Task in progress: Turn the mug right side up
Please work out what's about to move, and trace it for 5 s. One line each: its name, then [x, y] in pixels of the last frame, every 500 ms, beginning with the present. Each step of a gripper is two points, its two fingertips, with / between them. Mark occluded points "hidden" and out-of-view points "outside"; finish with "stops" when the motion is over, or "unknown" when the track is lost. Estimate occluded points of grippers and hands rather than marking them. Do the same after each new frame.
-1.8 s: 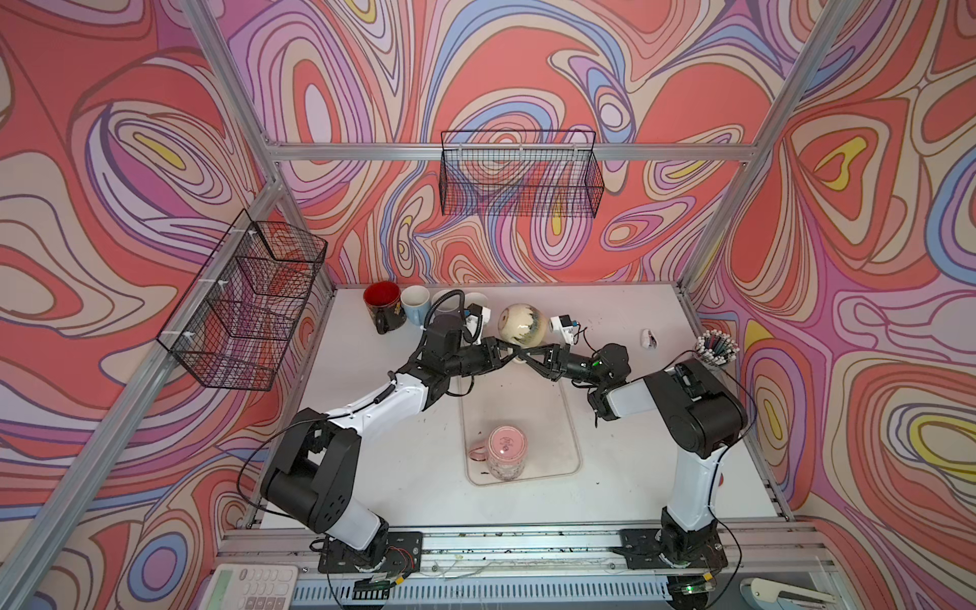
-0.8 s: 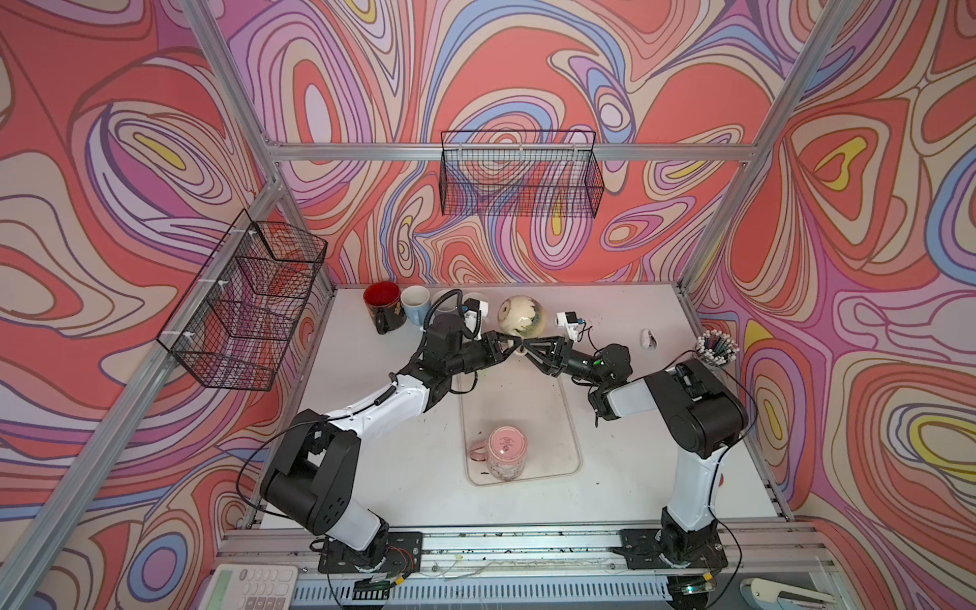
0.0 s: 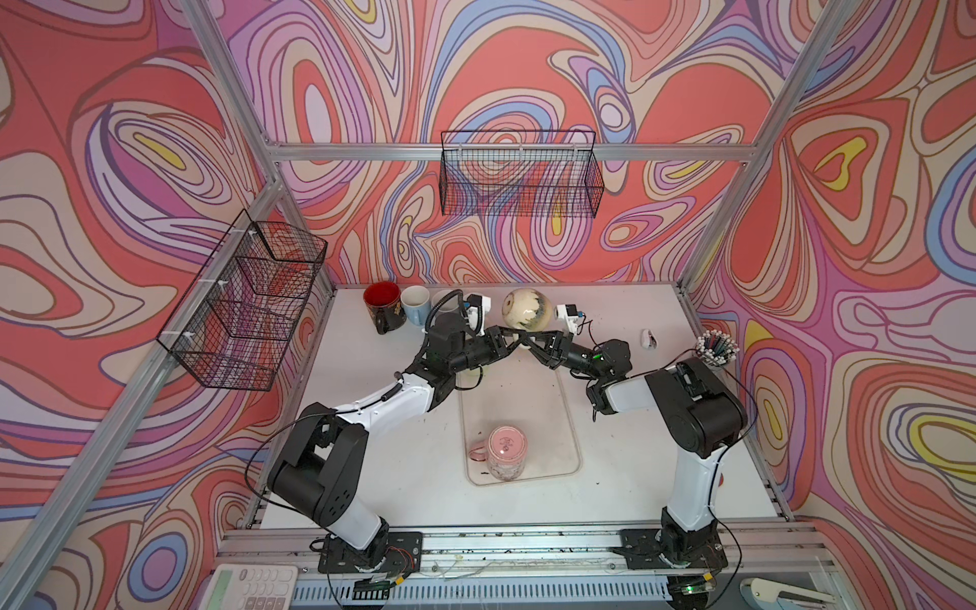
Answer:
beige mug: [528, 311] [526, 314] [528, 319] [527, 327] [525, 329] [522, 322] [520, 316] [519, 313] [517, 311] [510, 311] [506, 311]
robot's left gripper: [523, 336]/[527, 334] [521, 339]/[524, 337] [516, 343]/[524, 340] [505, 343]/[517, 339] [487, 345]/[503, 342] [456, 356]/[476, 357] [432, 368]/[461, 372] [425, 376]/[457, 381] [421, 380]/[454, 385] stops

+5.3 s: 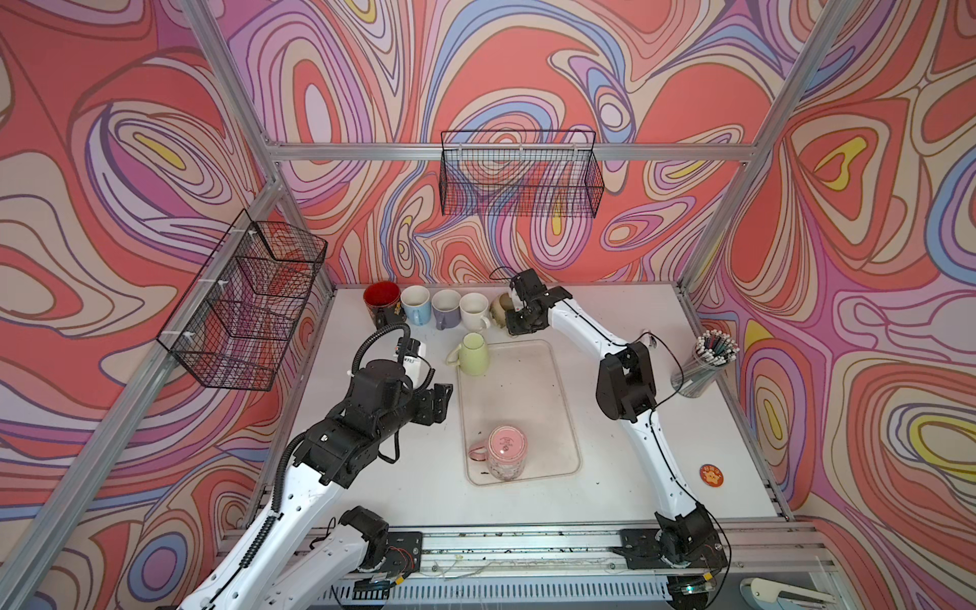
light green mug: [473, 354] [473, 354] [473, 354] [473, 354] [473, 354] [473, 354] [473, 354] [478, 356] [487, 361] [494, 365] [496, 367]
robot's left gripper: [418, 381]/[451, 387] [418, 381]/[451, 387] [418, 381]/[451, 387] [426, 381]/[457, 387] [437, 364]/[439, 364] [446, 348]/[447, 348] [451, 332]/[452, 332] [460, 344]/[460, 345] [481, 362]/[481, 362] [477, 360]/[490, 363] [480, 367]/[494, 374]
robot's right gripper: [513, 328]/[517, 327] [512, 329]/[517, 328] [508, 319]/[518, 317] [515, 310]/[532, 307] [538, 333]/[557, 330] [548, 362]/[566, 358] stops

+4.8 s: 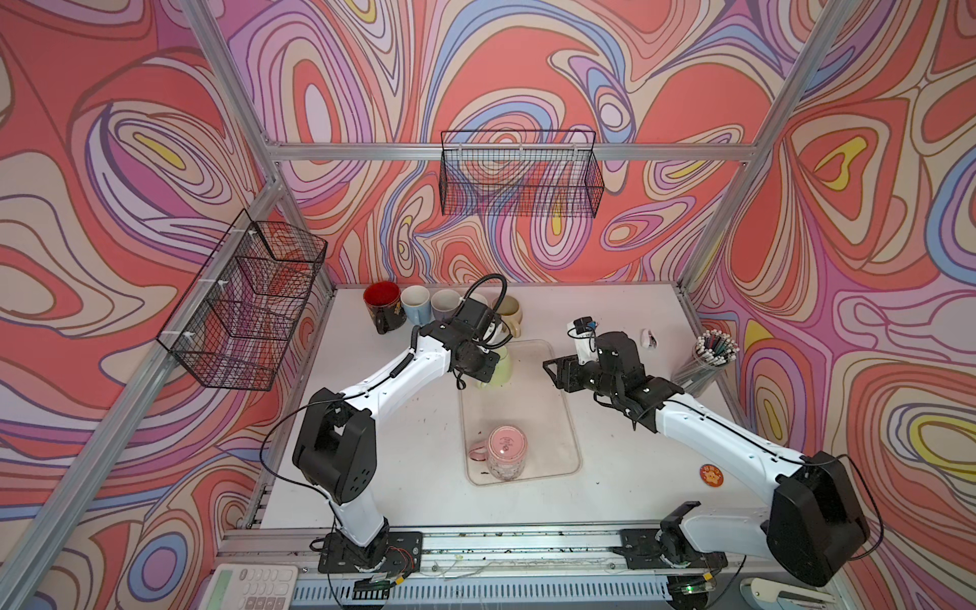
light green mug: [496, 366] [496, 367] [496, 368] [496, 368] [497, 365] [502, 350] [496, 331] [497, 324] [499, 318] stops
robot's left gripper: [479, 365]/[493, 371] [482, 367]/[496, 374] [480, 371]/[492, 377] [484, 374]/[488, 376] [483, 374]/[487, 376] [486, 361]/[491, 363] [486, 352]/[490, 353] [493, 344]/[496, 345] [497, 343]/[499, 343] stops
robot's right gripper: [544, 365]/[563, 361] [543, 367]/[562, 363] [542, 367]/[561, 363] [541, 367]/[560, 363] [540, 368]/[560, 363] [539, 370]/[558, 364] [533, 379]/[545, 370] [521, 360]/[526, 353] [516, 346]/[515, 340] [510, 341]/[509, 338] [508, 341]/[507, 340]

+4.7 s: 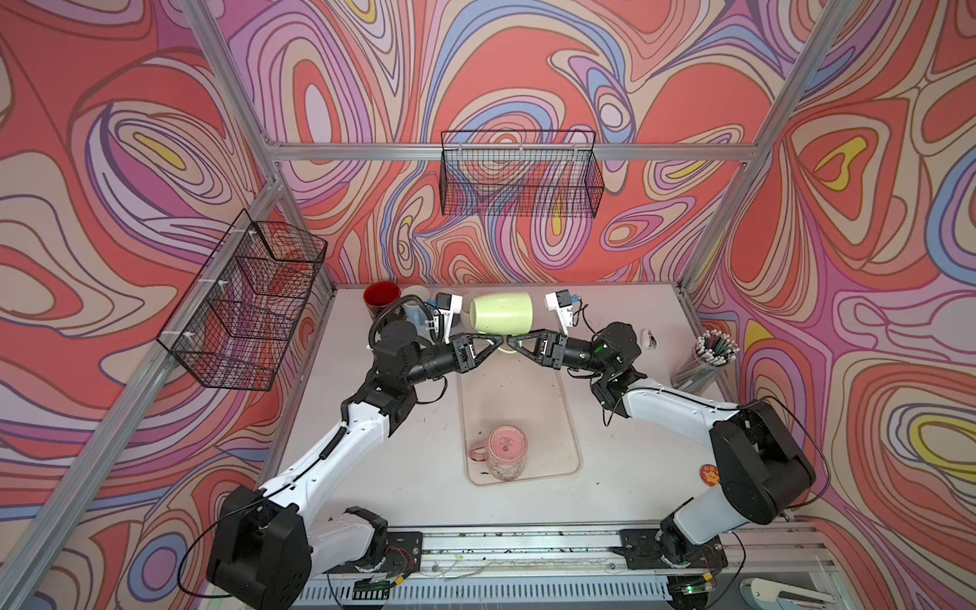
light green mug: [502, 316] [504, 317] [506, 319] [518, 322] [543, 326] [561, 324] [569, 314] [565, 311] [555, 309] [545, 307] [539, 310]
robot's left gripper: [500, 341]/[502, 341] [503, 340]/[505, 340] [501, 348]/[507, 348] [482, 342]/[500, 345] [438, 345]/[471, 353] [419, 359]/[457, 366] [423, 371]/[459, 377] stops
robot's right gripper: [508, 340]/[507, 339] [508, 341]/[508, 340] [511, 346]/[511, 346] [520, 348]/[520, 347] [543, 347]/[544, 347] [565, 350]/[567, 351] [571, 334]/[574, 334] [574, 328]/[577, 329] [564, 321]/[567, 321] [545, 321]/[548, 321] [545, 321]/[548, 320]

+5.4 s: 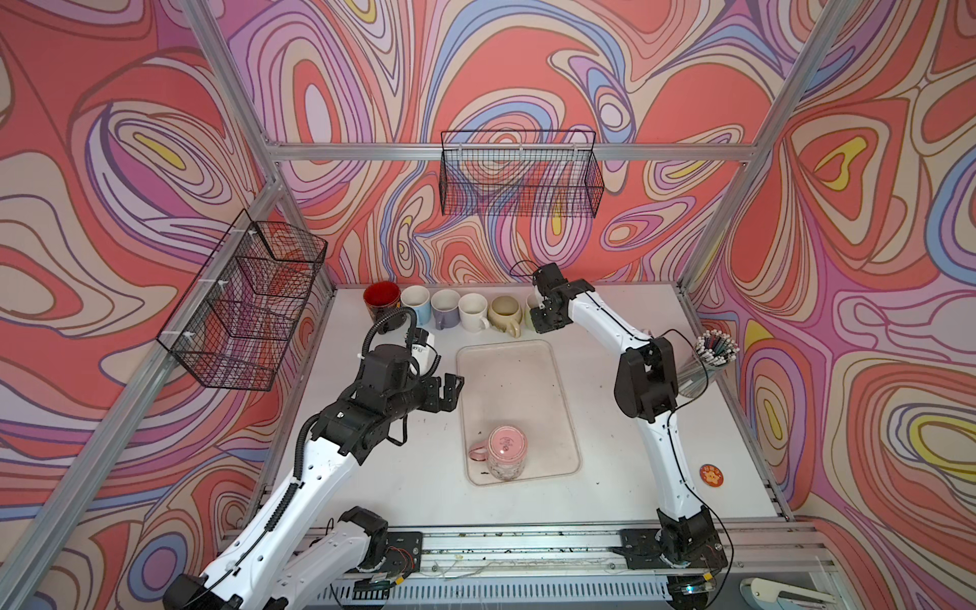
pink patterned mug: [505, 451] [505, 451] [505, 451] [505, 451] [505, 451] [506, 451] [511, 447] [516, 438] [520, 433] stops
robot's left gripper: [426, 375]/[463, 380] [428, 375]/[464, 381] [438, 378]/[470, 386] [453, 401]/[484, 421] [463, 430]/[492, 458] [467, 442]/[495, 468] [473, 438]/[501, 460] [493, 430]/[520, 452] [507, 437]/[522, 449] [506, 444]/[518, 454] [508, 451]/[514, 456]
robot's right gripper: [544, 325]/[546, 324] [539, 322]/[547, 319] [536, 321]/[554, 317] [546, 321]/[569, 318] [554, 339]/[578, 336] [563, 341]/[587, 338] stops

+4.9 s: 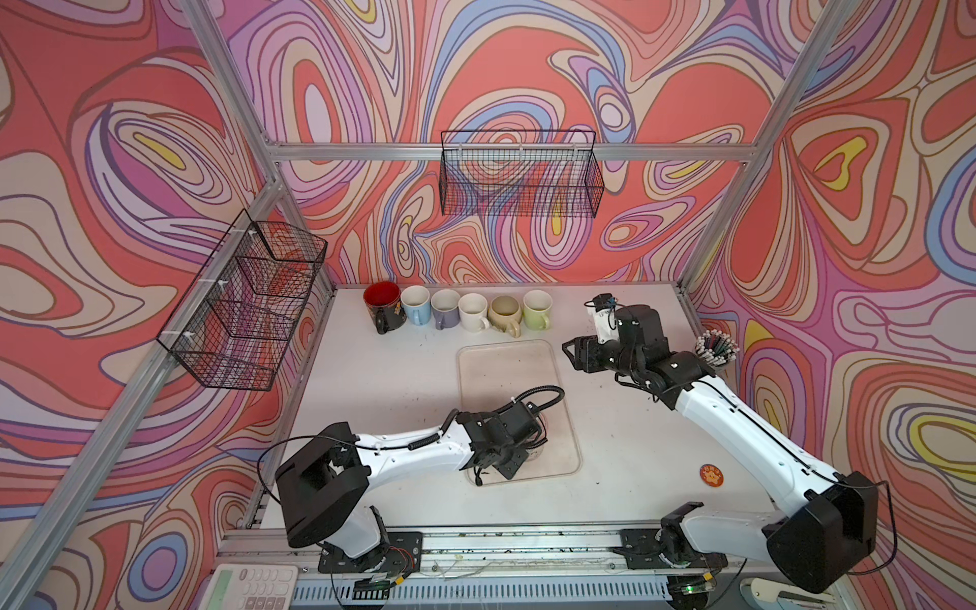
pink patterned mug: [523, 433] [523, 432] [520, 419] [503, 384] [485, 329] [489, 309] [484, 309] [468, 310] [463, 311] [490, 340] [512, 360]
robot's left gripper: [507, 450]/[515, 457] [508, 450]/[513, 455] [505, 441]/[510, 446] [492, 405]/[498, 408] [481, 359]/[486, 360] [490, 336]/[493, 336] [488, 334]/[491, 334] [484, 329]/[487, 329] [484, 329]/[485, 329] [504, 360]/[506, 360] [529, 384]/[530, 384]
robot's right gripper: [563, 347]/[587, 343] [563, 348]/[587, 344] [564, 354]/[588, 351] [566, 362]/[589, 360] [547, 368]/[561, 363] [535, 358]/[537, 353] [524, 338]/[519, 336] [497, 342]/[491, 342] [491, 338]/[486, 337] [530, 335]/[526, 337] [569, 333]/[565, 334]

